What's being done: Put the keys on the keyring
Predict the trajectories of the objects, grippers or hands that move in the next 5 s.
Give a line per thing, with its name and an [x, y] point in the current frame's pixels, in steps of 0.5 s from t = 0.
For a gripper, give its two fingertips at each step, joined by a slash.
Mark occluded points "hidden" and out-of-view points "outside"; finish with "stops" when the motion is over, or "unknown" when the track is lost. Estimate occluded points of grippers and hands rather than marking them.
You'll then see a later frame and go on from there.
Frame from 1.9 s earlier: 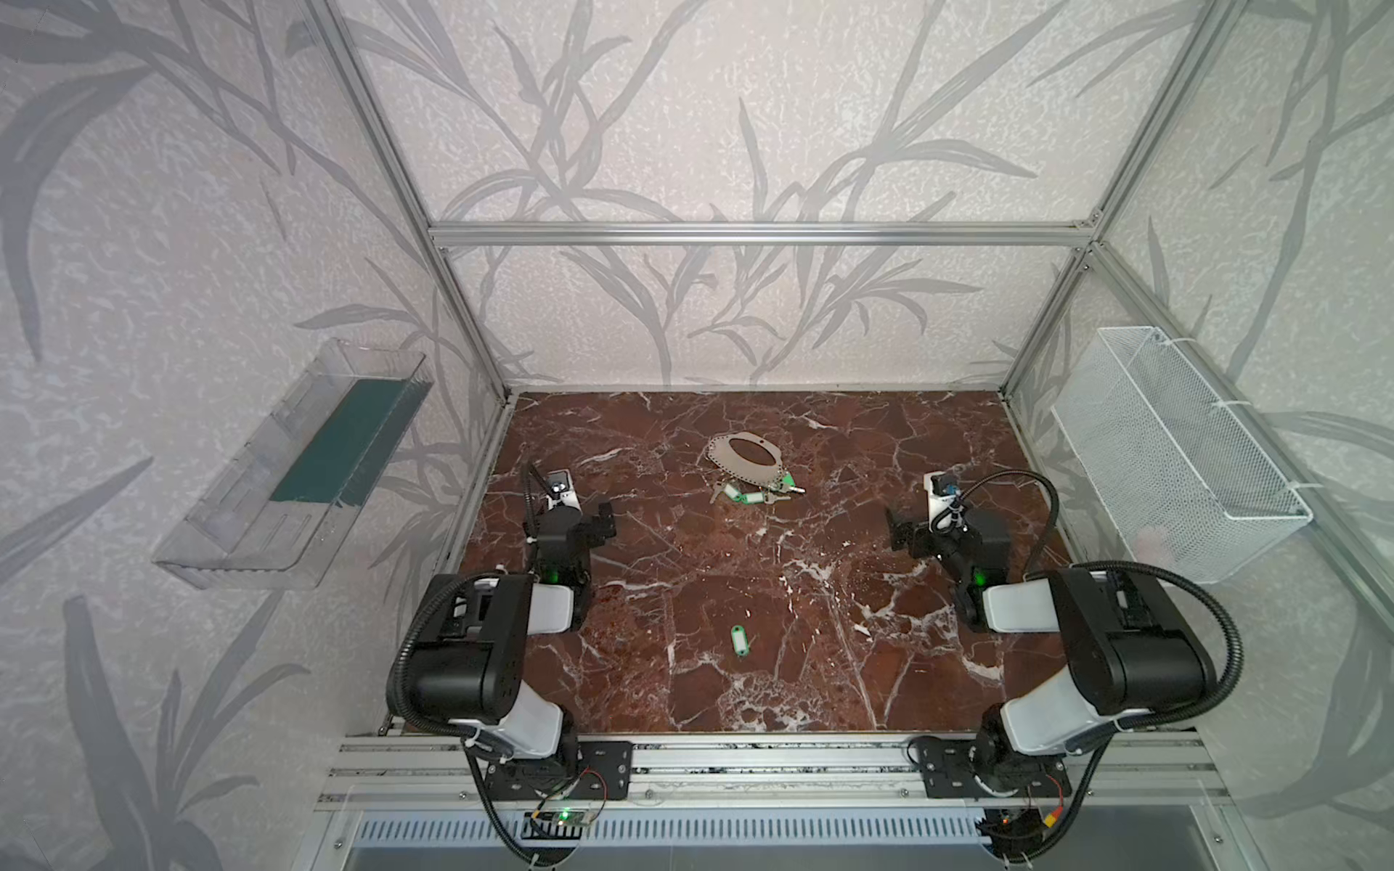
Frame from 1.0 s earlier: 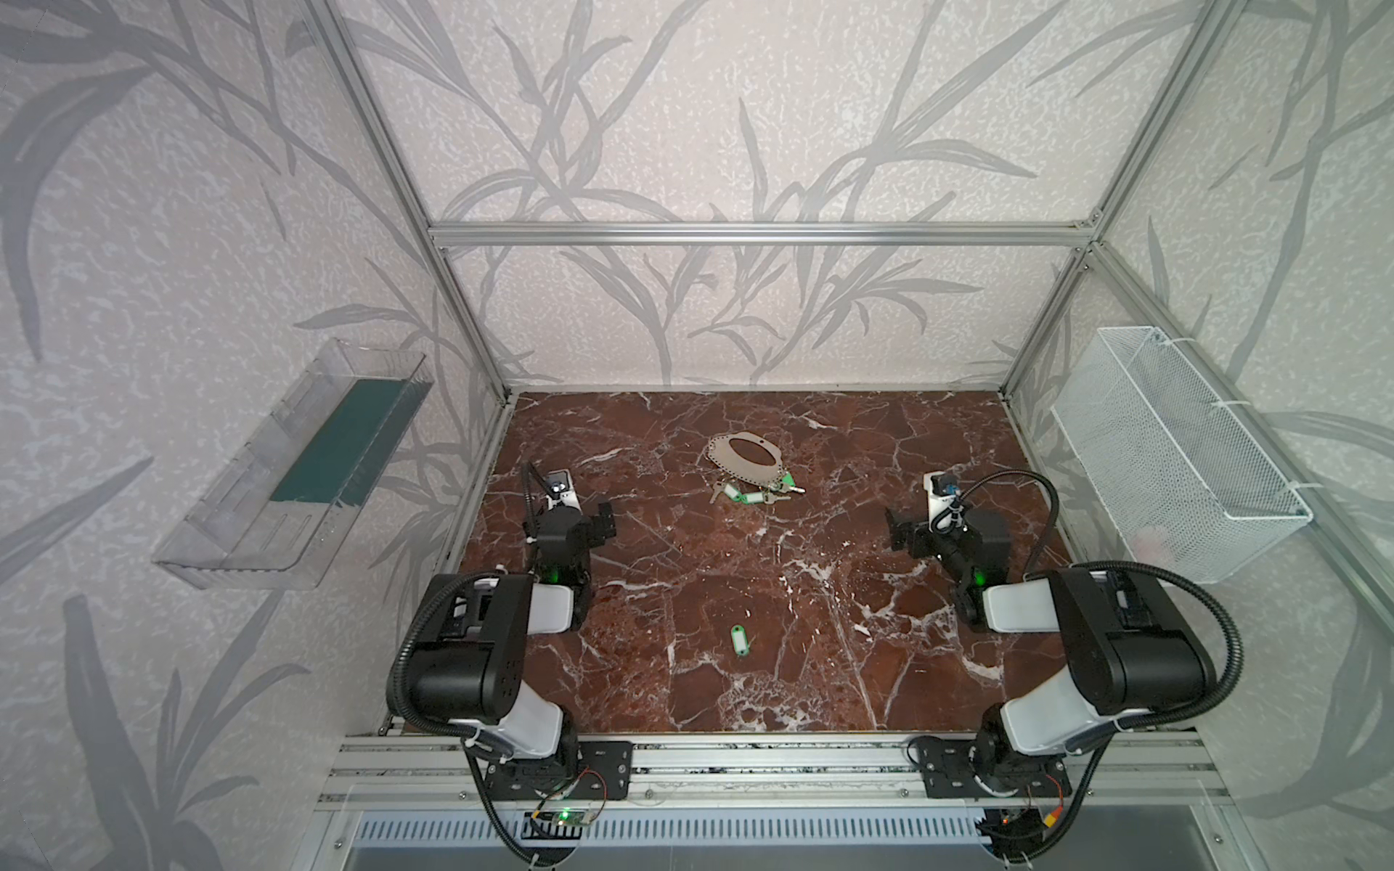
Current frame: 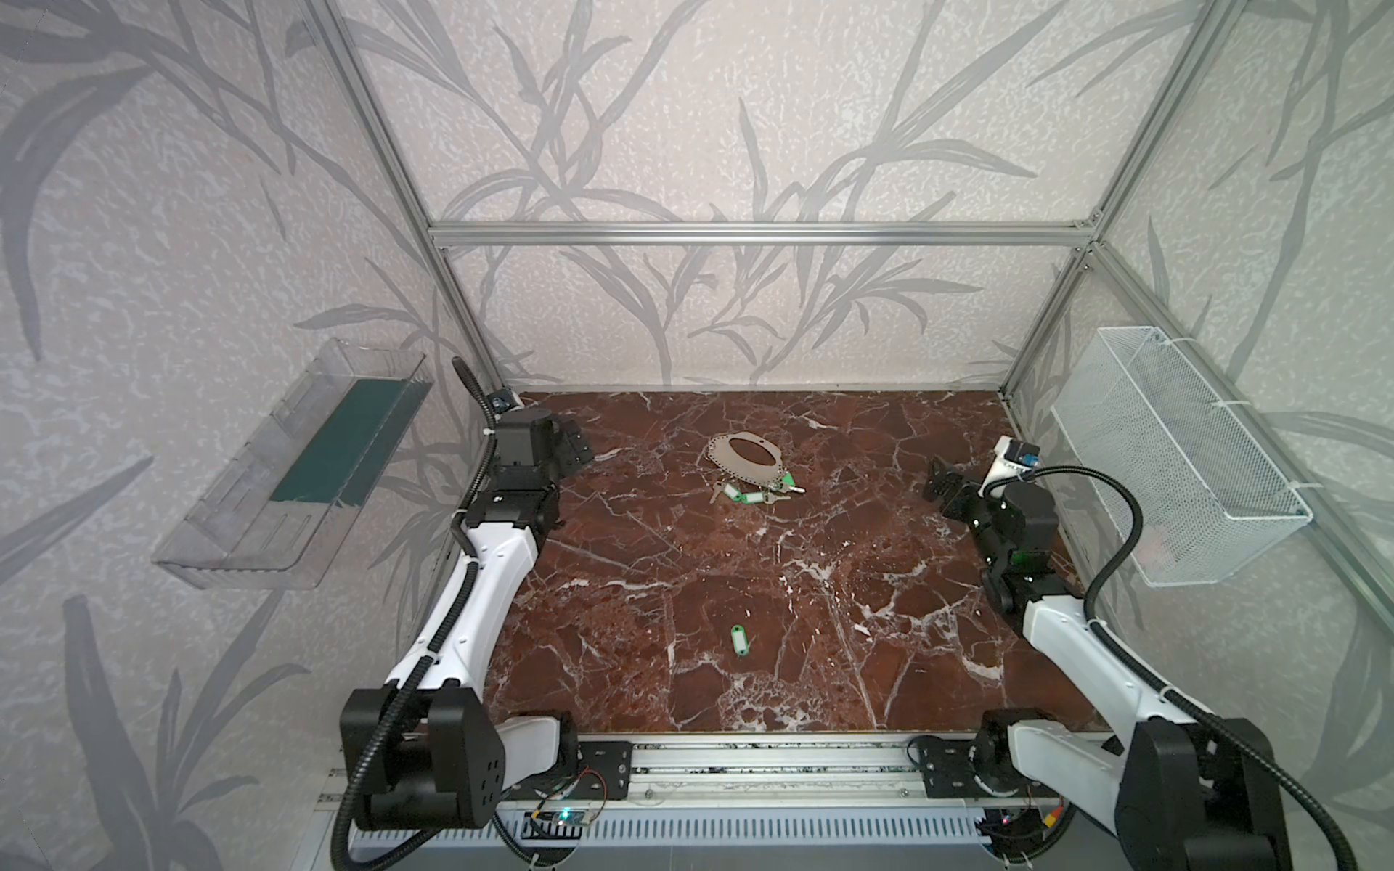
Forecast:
metal keyring plate with green tags: [749, 464] [749, 464] [749, 464] [749, 464] [752, 469] [765, 491] [802, 523] [814, 534] stops
robot's left gripper: [515, 455]/[568, 429] [593, 490]/[643, 470] [632, 531]/[676, 516] [648, 532]/[691, 520] stops
robot's right gripper: [936, 457]/[983, 474] [874, 475]/[910, 489] [785, 515]/[827, 506] [734, 461]/[766, 455] [709, 467]/[741, 460] [729, 509]/[762, 499] [785, 546]/[822, 534] [755, 548]/[783, 527] [748, 530]/[765, 515] [756, 522]/[765, 510] [761, 521]/[769, 510]

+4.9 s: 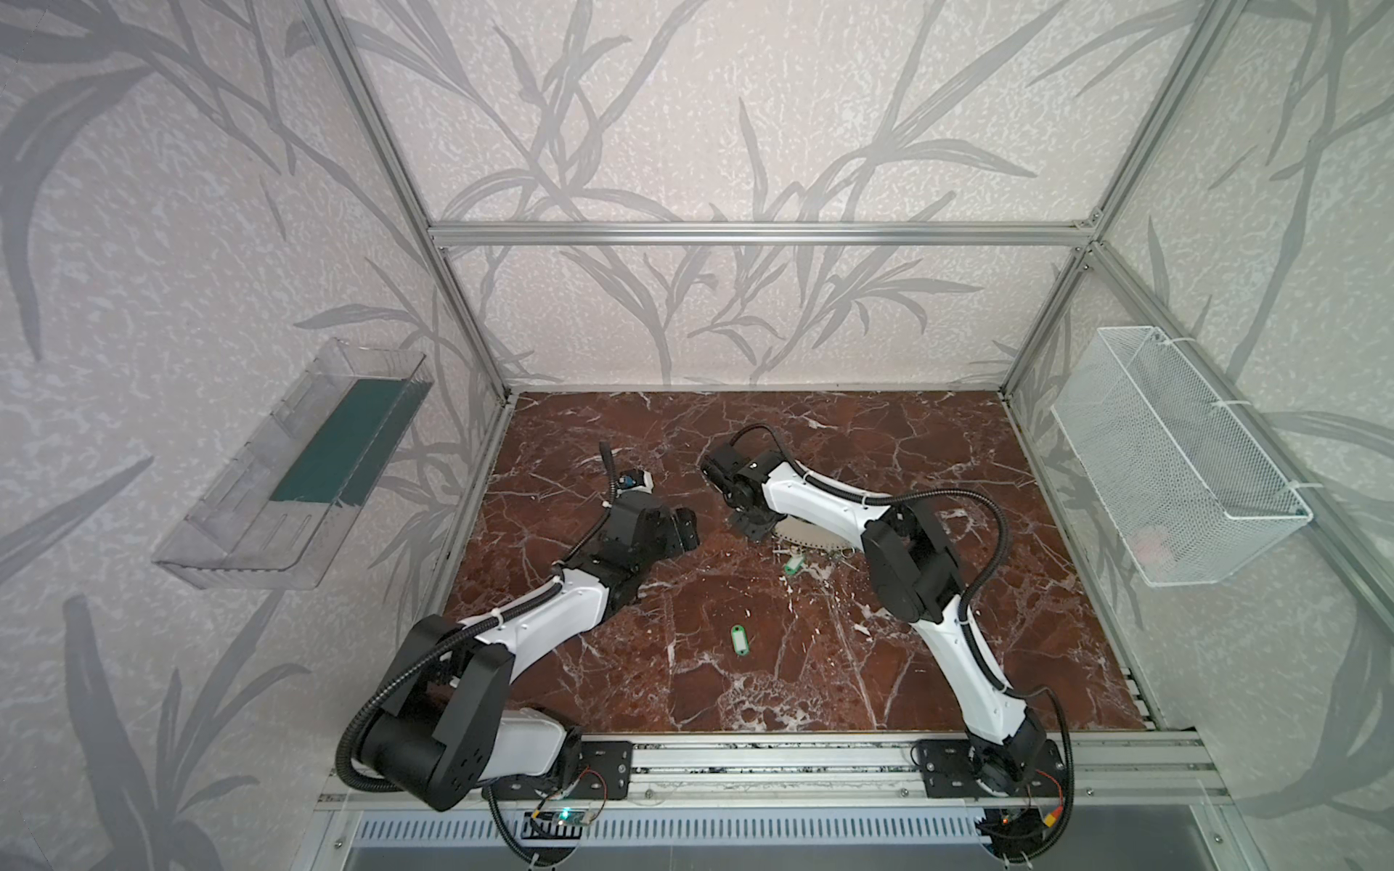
metal keyring plate with green tags: [812, 533] [812, 533] [811, 521] [804, 509] [790, 496] [784, 489] [782, 507] [779, 506] [778, 502] [776, 507] [773, 513]
robot's left gripper: [651, 525]/[694, 515] [652, 525]/[694, 515] [652, 525]/[694, 515] [655, 523]/[698, 514] [682, 511]/[721, 508] [731, 464]/[758, 469] [751, 451]/[767, 457] [764, 451]/[774, 456] [773, 450]/[781, 455] [782, 454]/[782, 454] [778, 466]/[778, 466]
robot's right gripper: [760, 522]/[769, 512] [765, 513]/[765, 512] [769, 496]/[769, 496] [794, 477]/[795, 476] [820, 466]/[820, 466] [809, 452]/[809, 452] [797, 454]/[797, 453] [791, 458]/[791, 458] [790, 462]/[790, 461] [789, 462]/[789, 462] [818, 460]/[822, 450]

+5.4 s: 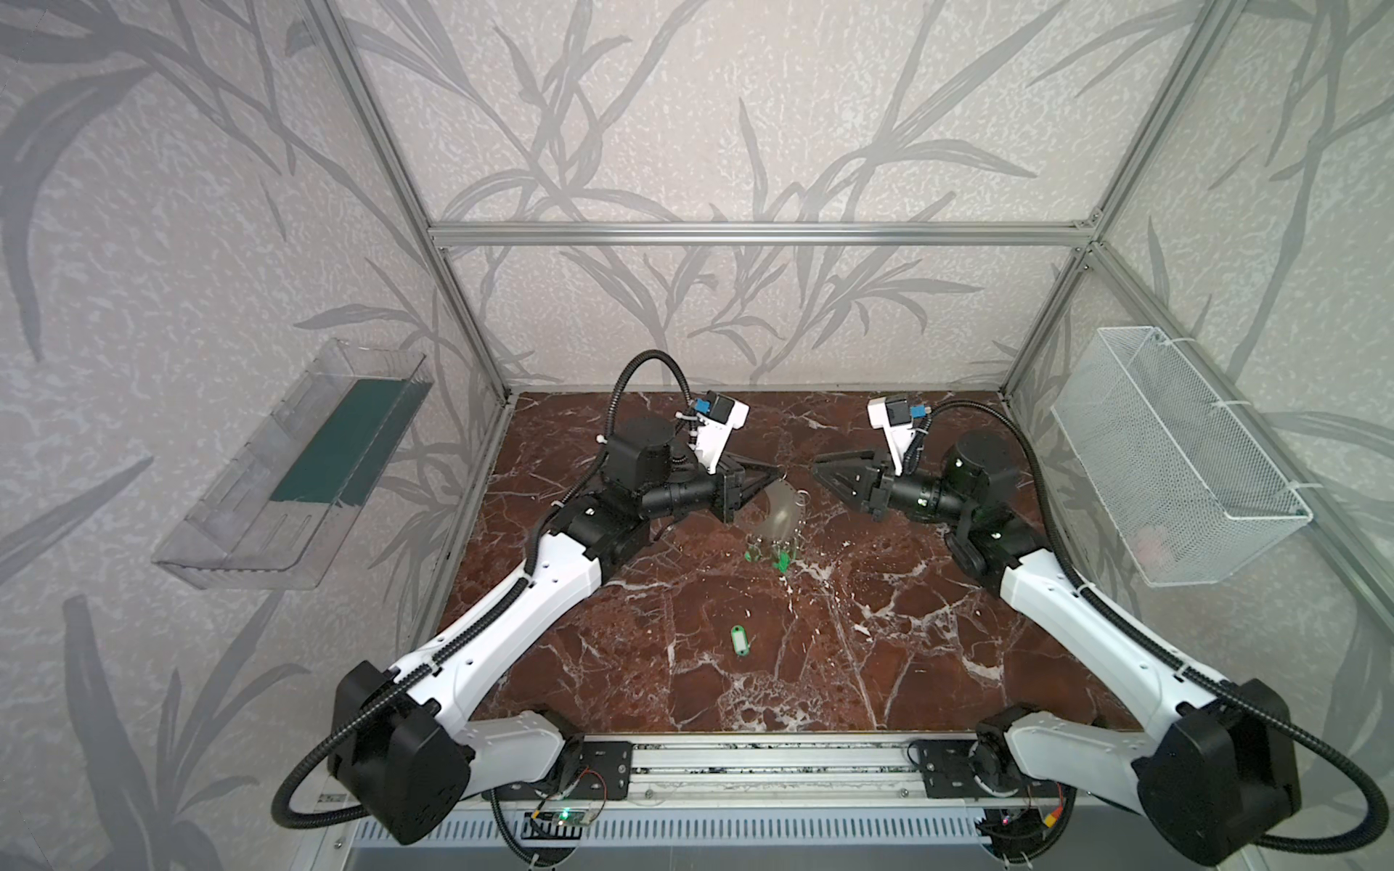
metal keyring plate with green tags: [771, 516] [773, 527] [777, 530] [781, 530] [786, 519] [793, 506] [792, 510] [790, 511] [791, 516] [781, 535] [778, 548]
robot's left gripper: [778, 471]/[778, 471] [778, 479]/[778, 479] [779, 486]/[779, 486] [776, 485]/[778, 486] [748, 448]/[759, 456] [770, 449]/[779, 454] [787, 453]/[794, 457] [792, 452]/[792, 452] [790, 471]/[790, 471] [789, 485]/[790, 485] [785, 502]/[785, 503]
robot's right gripper: [810, 469]/[815, 461] [790, 484]/[793, 476] [780, 490]/[780, 486] [779, 489]/[779, 489] [797, 465]/[797, 465] [806, 446]/[806, 446] [798, 451]/[798, 451] [798, 451]/[798, 450] [820, 462]/[826, 450] [805, 487]/[810, 472] [793, 498]/[794, 490]

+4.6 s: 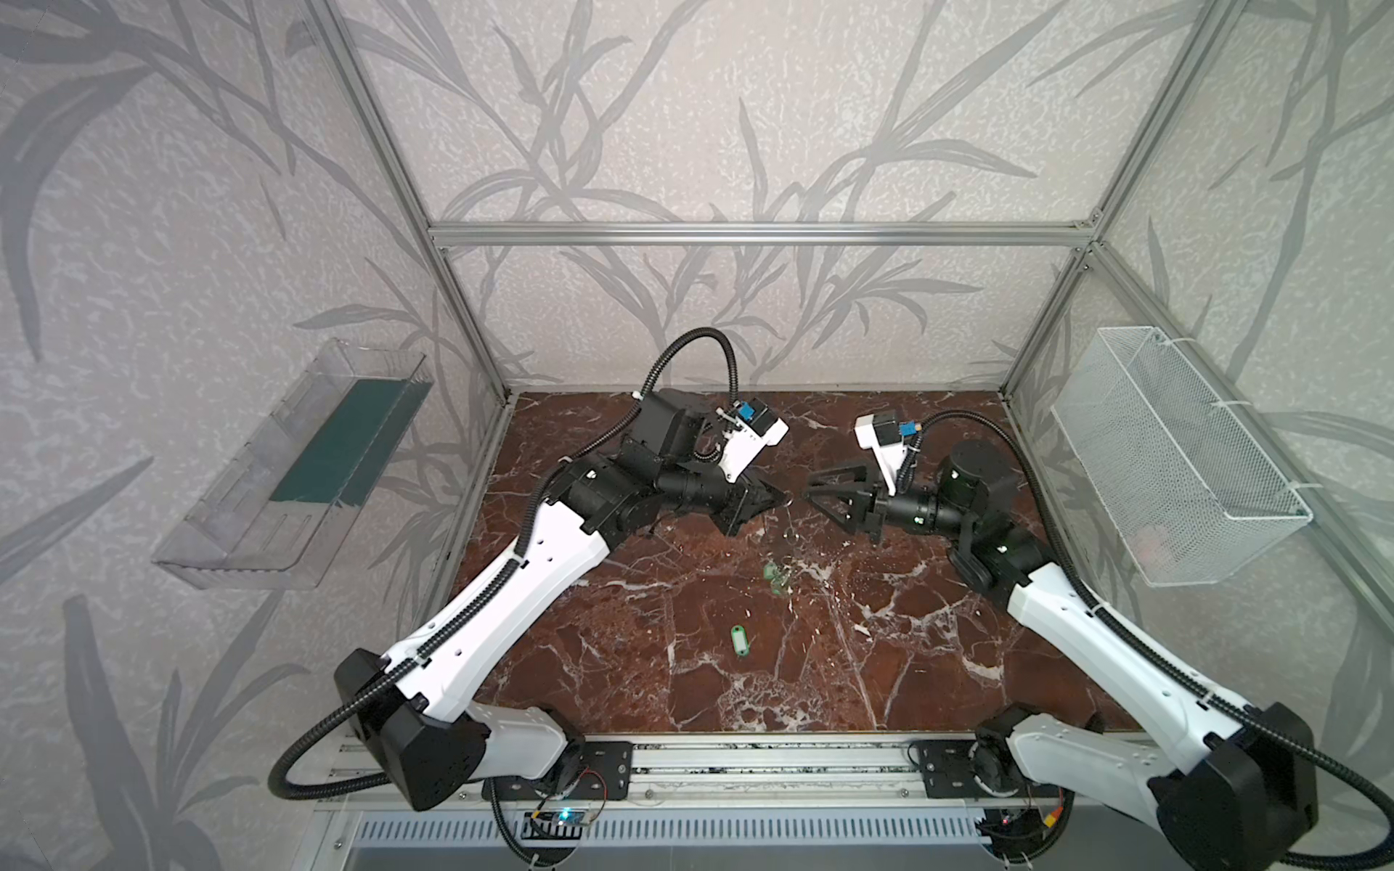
metal keyring plate with green tags: [778, 540] [778, 552] [783, 547] [782, 543] [782, 518] [780, 510] [784, 515] [785, 520] [775, 514] [749, 502] [751, 502]
robot's left gripper: [786, 496]/[786, 496] [786, 503]/[786, 503] [786, 503]/[786, 503] [784, 485]/[791, 493] [766, 461]/[777, 469] [781, 449]/[791, 456] [792, 456]/[792, 456] [785, 471]/[785, 471] [777, 476]/[777, 476] [751, 448]/[751, 448] [741, 445]/[741, 445]
robot's right gripper: [803, 491]/[808, 477] [790, 501]/[791, 493] [787, 507]/[787, 506] [790, 496]/[790, 496] [794, 467]/[794, 467] [795, 460]/[795, 459] [796, 458]/[796, 458] [811, 472]/[814, 460] [802, 480]/[807, 472] stops

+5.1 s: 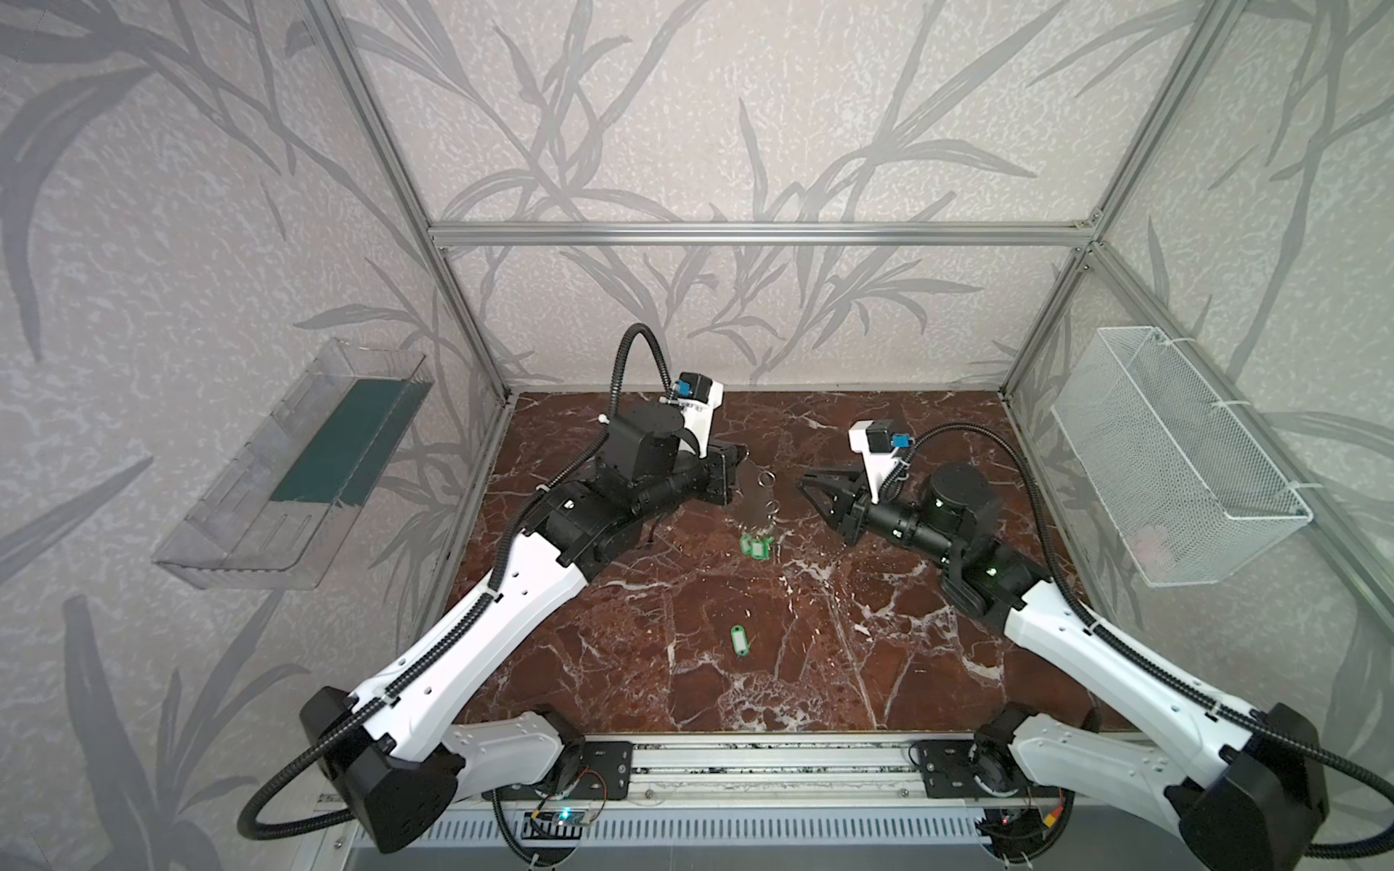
metal keyring plate with green tags: [754, 503] [769, 512] [774, 520] stops
robot's left gripper: [745, 448]/[745, 448] [772, 465]/[772, 465] [783, 471]/[783, 471] [786, 473]/[786, 473] [786, 474]/[787, 474] [785, 473]/[785, 473] [758, 463]/[771, 470] [751, 451]/[763, 455] [767, 453]/[774, 456] [782, 464]/[786, 466] [786, 470]/[789, 473]

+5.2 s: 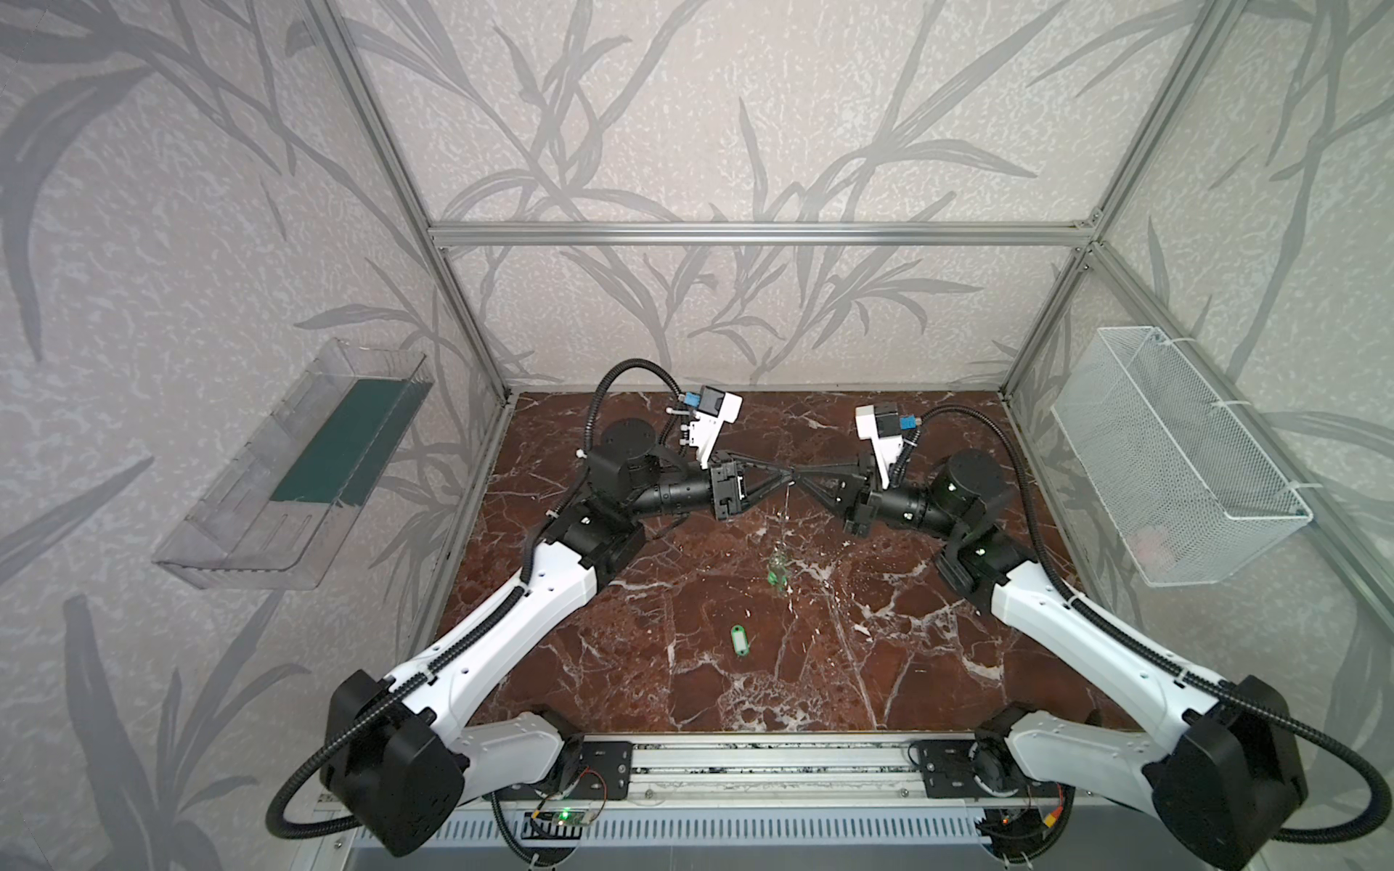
metal keyring plate with green tags: [782, 527] [789, 527] [790, 537] [784, 547] [748, 525] [723, 533] [694, 534] [680, 545] stops
robot's left gripper: [787, 472]/[790, 475] [788, 474]/[789, 474] [788, 484]/[788, 484] [783, 494]/[783, 494] [751, 478]/[751, 478] [717, 483]/[717, 483] [677, 485]/[677, 485] [669, 498]/[669, 498] stops
robot's right gripper: [795, 470]/[795, 470] [794, 469]/[794, 469] [800, 472]/[802, 465] [814, 468]/[818, 459] [812, 479]/[818, 470] [788, 535]/[798, 525] [757, 616]/[770, 606] [738, 650]/[748, 637] [743, 662]/[748, 654] [755, 639]/[755, 639] [820, 640]/[820, 639]

